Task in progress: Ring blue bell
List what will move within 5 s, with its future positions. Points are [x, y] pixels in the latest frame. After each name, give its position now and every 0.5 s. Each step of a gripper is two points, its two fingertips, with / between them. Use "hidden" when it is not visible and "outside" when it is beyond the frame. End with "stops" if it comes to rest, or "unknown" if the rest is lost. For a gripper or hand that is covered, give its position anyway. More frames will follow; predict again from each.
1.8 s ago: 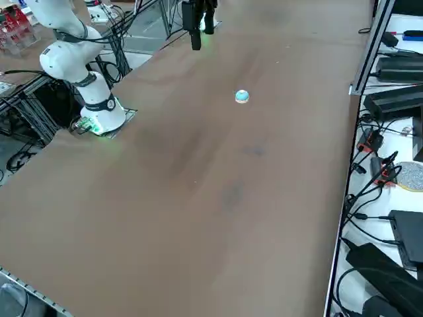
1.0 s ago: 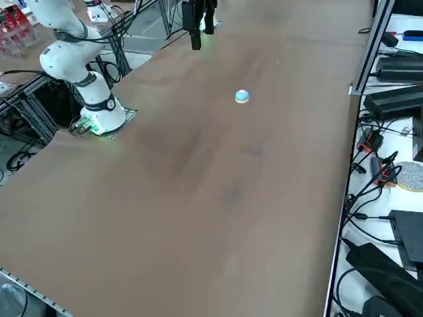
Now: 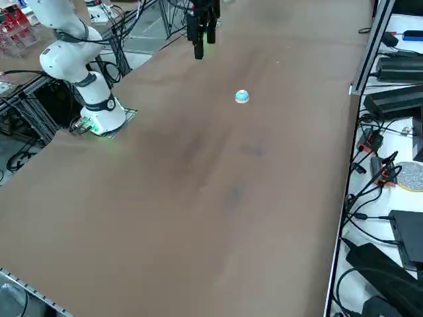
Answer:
robot gripper: [199, 58]/[211, 43] [202, 58]/[209, 49] [204, 58]/[208, 54] [217, 58]/[220, 54] [230, 57]/[233, 54] [242, 72]/[244, 69] [247, 82]/[249, 79] [244, 87]/[246, 84] [243, 89]/[245, 85] stops

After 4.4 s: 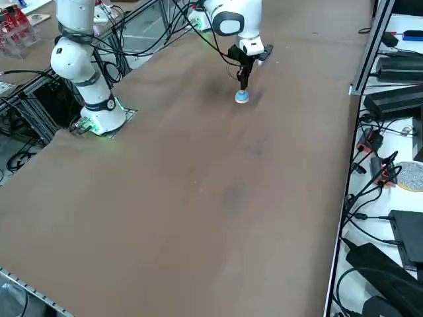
robot gripper: [243, 90]/[245, 87] [243, 90]/[245, 87] [242, 91]/[244, 88] [242, 92]/[244, 89] [242, 93]/[244, 90] [242, 93]/[244, 90] [242, 94]/[244, 91] [242, 94]/[244, 91] [240, 89]/[242, 86] [238, 82]/[240, 78] [236, 76]/[241, 70]

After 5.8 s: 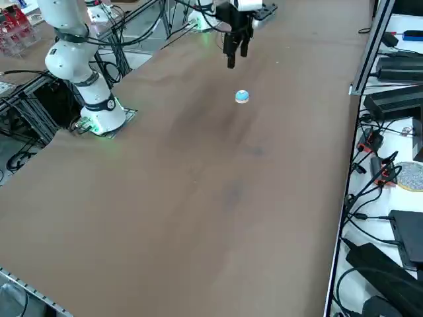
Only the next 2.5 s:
robot gripper: [231, 67]/[243, 56] [202, 59]/[217, 46] [197, 53]/[211, 39] [193, 46]/[205, 31] stops

